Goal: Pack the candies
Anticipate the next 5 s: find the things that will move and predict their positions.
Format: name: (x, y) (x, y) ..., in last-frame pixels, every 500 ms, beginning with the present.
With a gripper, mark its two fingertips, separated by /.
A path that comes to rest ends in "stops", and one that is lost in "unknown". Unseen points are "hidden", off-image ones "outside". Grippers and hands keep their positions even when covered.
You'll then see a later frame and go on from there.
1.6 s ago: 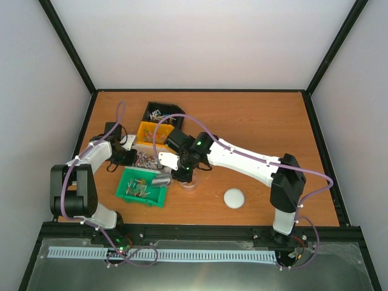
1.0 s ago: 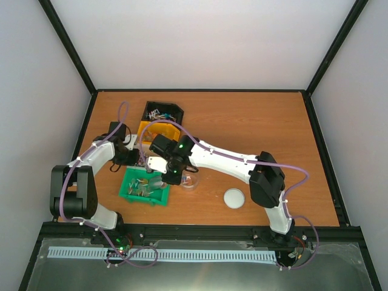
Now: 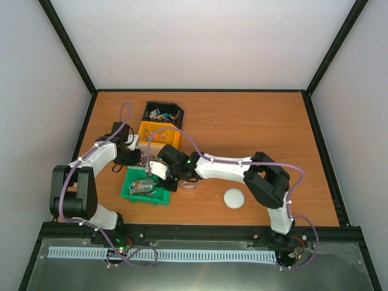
metal scoop: (145, 185) (151, 185) (156, 184) (161, 182) (173, 179) (190, 175) (201, 171) (205, 170) (207, 172) (205, 165) (187, 153)
black bin: (163, 114) (164, 114) (165, 114) (166, 114) (166, 114) (166, 114) (167, 114) (167, 114) (167, 114) (170, 114) (172, 115)
robot's left gripper: (136, 161)/(137, 161) (138, 161)/(139, 161) (138, 161)/(139, 161) (138, 161)/(140, 161) (139, 161)/(140, 161) (139, 161)/(141, 161) (139, 161)/(141, 161) (140, 160)/(141, 160) (140, 160)/(141, 160) (141, 160)/(143, 161) (143, 160)/(145, 161)
robot's right gripper: (158, 186)/(158, 184) (162, 181)/(162, 180) (171, 184)/(172, 183) (174, 181)/(174, 180) (189, 179)/(188, 178) (210, 176)/(210, 174) (218, 172)/(218, 170) (220, 169)/(221, 168) (220, 170)/(220, 169) (221, 166)/(221, 165) (197, 151)/(198, 149)

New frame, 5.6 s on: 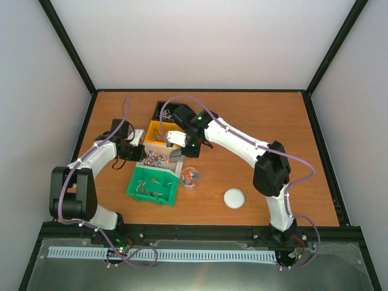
metal scoop: (177, 156) (173, 157) (164, 156) (159, 157) (159, 160) (161, 161) (166, 157) (170, 157) (176, 152) (194, 161) (205, 171)
robot's right gripper: (187, 153)/(187, 152) (181, 154)/(181, 153) (178, 155)/(178, 154) (170, 157)/(170, 156) (172, 161)/(173, 160) (176, 163)/(176, 162) (180, 159)/(181, 158) (185, 160)/(185, 159) (193, 154)/(193, 153) (211, 162)/(211, 161) (223, 171)/(223, 170)

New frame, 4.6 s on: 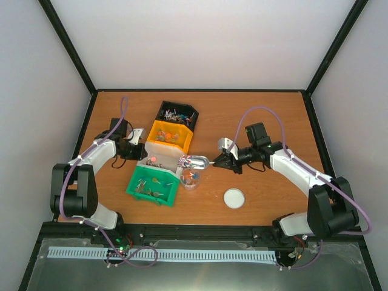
metal scoop: (196, 162) (207, 172) (211, 171) (210, 171) (208, 171) (208, 172) (209, 173) (209, 173) (207, 172) (205, 170) (191, 154)
green bin: (153, 186) (153, 186) (154, 185) (154, 185) (154, 185) (154, 185) (154, 185) (154, 185) (154, 185) (148, 188) (143, 193)
white bin: (162, 158) (163, 158) (164, 157) (164, 157) (164, 157) (164, 157) (164, 157) (164, 157) (164, 157) (161, 161) (159, 167)
yellow bin: (170, 135) (170, 135) (172, 135) (172, 135) (172, 135) (172, 135) (172, 135) (172, 135) (172, 135) (171, 139) (171, 145)
black bin: (177, 115) (178, 115) (179, 114) (179, 114) (179, 114) (179, 114) (179, 114) (179, 114) (179, 114) (180, 118) (182, 124)
robot's left gripper: (145, 155)/(147, 155) (146, 155)/(147, 155) (146, 154)/(148, 154) (147, 154)/(148, 154) (147, 154)/(148, 154) (147, 154)/(148, 154) (147, 154)/(148, 154) (147, 154)/(149, 154) (146, 154)/(148, 154) (142, 156)/(144, 157) (140, 162)/(142, 163)
robot's right gripper: (214, 164)/(214, 163) (224, 172)/(224, 171) (227, 170)/(227, 169) (224, 171)/(224, 170) (223, 169)/(223, 168) (222, 170)/(222, 169) (223, 168)/(223, 167) (222, 169)/(222, 168) (220, 168)/(220, 167) (218, 167)/(218, 165) (201, 146)/(201, 145)

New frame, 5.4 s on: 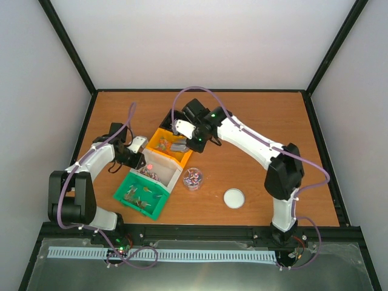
metal scoop: (180, 145) (175, 144) (170, 144) (172, 146) (175, 146) (177, 146) (177, 142) (182, 141) (195, 159) (206, 170) (212, 172)
green bin: (142, 195) (143, 194) (145, 193) (147, 192) (147, 191) (147, 191) (148, 190) (148, 190) (148, 190) (148, 187) (147, 184)
white bin: (159, 168) (160, 168) (161, 167) (163, 166) (164, 165) (164, 165) (164, 164) (164, 164) (164, 164) (162, 160) (161, 158)
yellow bin: (171, 146) (172, 146) (173, 146) (174, 144) (174, 144) (174, 144) (175, 143) (175, 142) (175, 141) (173, 138) (172, 136)
black bin: (182, 126) (183, 125) (184, 125) (185, 123) (186, 122) (187, 122) (187, 122) (187, 122) (187, 121) (184, 119) (181, 116)
robot's left gripper: (140, 162)/(145, 164) (144, 160)/(146, 160) (145, 160)/(147, 160) (148, 158)/(149, 159) (148, 157)/(149, 158) (147, 157)/(149, 157) (147, 156)/(148, 157) (147, 156)/(148, 157) (147, 156)/(148, 157) (144, 152)/(146, 152) (142, 154)/(146, 154)
robot's right gripper: (191, 145)/(191, 144) (190, 146)/(191, 145) (179, 145)/(180, 144) (183, 149)/(184, 148) (187, 149)/(187, 148) (192, 150)/(192, 149) (191, 145)/(191, 144) (199, 143)/(199, 142) (214, 161)/(214, 160) (225, 169)/(225, 168) (229, 169)/(229, 168)

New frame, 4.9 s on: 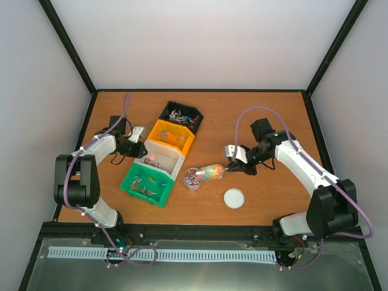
metal scoop: (212, 172) (212, 172) (213, 170) (211, 171) (211, 170) (211, 168) (203, 152) (193, 132) (186, 134) (178, 135) (174, 135)
robot's left gripper: (142, 153)/(146, 153) (138, 154)/(146, 155) (134, 150)/(148, 152) (131, 148)/(150, 151) (130, 144)/(149, 147) (132, 137)/(150, 142) (134, 137)/(152, 143) (137, 140)/(153, 144) (145, 140)/(157, 144) (151, 140)/(158, 143) (154, 139)/(160, 142)
robot's right gripper: (229, 170)/(228, 169) (228, 169)/(228, 168) (228, 167)/(228, 166) (226, 167)/(226, 166) (225, 167)/(225, 165) (224, 166)/(223, 165) (219, 153)/(219, 152) (203, 130)/(203, 129) (195, 133)/(196, 132) (189, 134)/(189, 133) (183, 139)/(183, 138)

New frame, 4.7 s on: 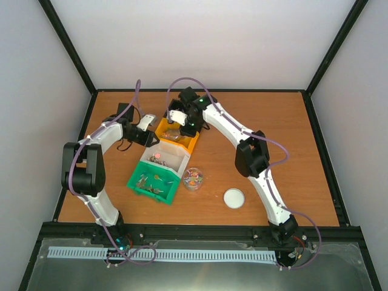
metal scoop: (173, 134) (175, 136) (174, 138) (177, 138) (178, 132) (189, 148) (201, 165) (205, 170) (207, 169) stops
robot's left gripper: (153, 140)/(159, 142) (153, 139)/(159, 142) (151, 141)/(158, 143) (148, 140)/(161, 143) (148, 136)/(160, 139) (148, 136)/(160, 139) (148, 135)/(160, 138) (148, 135)/(160, 137) (146, 136)/(159, 139) (135, 144)/(149, 153) (135, 158)/(147, 170)
robot's right gripper: (183, 136)/(183, 135) (184, 141)/(184, 140) (185, 141)/(185, 140) (190, 142)/(191, 142) (193, 137)/(193, 136) (204, 142)/(204, 141) (219, 162)/(219, 161) (227, 170)/(227, 169) (227, 168)/(227, 167) (224, 167)/(224, 166) (223, 165)/(223, 164)

